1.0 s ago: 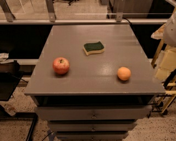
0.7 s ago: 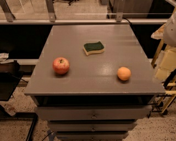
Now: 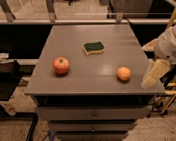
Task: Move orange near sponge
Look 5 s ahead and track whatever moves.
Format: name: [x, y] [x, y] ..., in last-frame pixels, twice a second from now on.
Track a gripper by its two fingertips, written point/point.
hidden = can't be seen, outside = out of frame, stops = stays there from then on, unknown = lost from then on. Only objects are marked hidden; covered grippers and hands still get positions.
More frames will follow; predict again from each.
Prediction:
orange: [124, 74] [124, 74] [124, 74] [124, 74] [124, 75] [126, 72] [132, 61] [130, 57] [124, 52] [115, 48] [111, 47]
robot gripper: [143, 86]/[142, 48] [135, 87]/[134, 53] [126, 88]/[127, 58] [121, 88]/[121, 63] [120, 84]/[120, 67] [121, 78]/[121, 66] [126, 67]/[126, 54] [123, 64]/[124, 51] [118, 58]/[120, 46] [109, 53]/[112, 43] [105, 50]/[109, 42]

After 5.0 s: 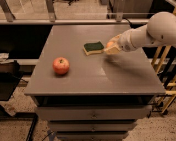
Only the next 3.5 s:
orange: [111, 47] [110, 48] [109, 49] [109, 49] [108, 50] [108, 50] stops
robot gripper: [105, 50]/[109, 42] [103, 51]/[107, 44] [103, 52]/[107, 45] [102, 52]/[106, 46] [101, 52]/[106, 46] [99, 56]/[109, 43] [98, 59]/[114, 37] [106, 56]/[125, 31]

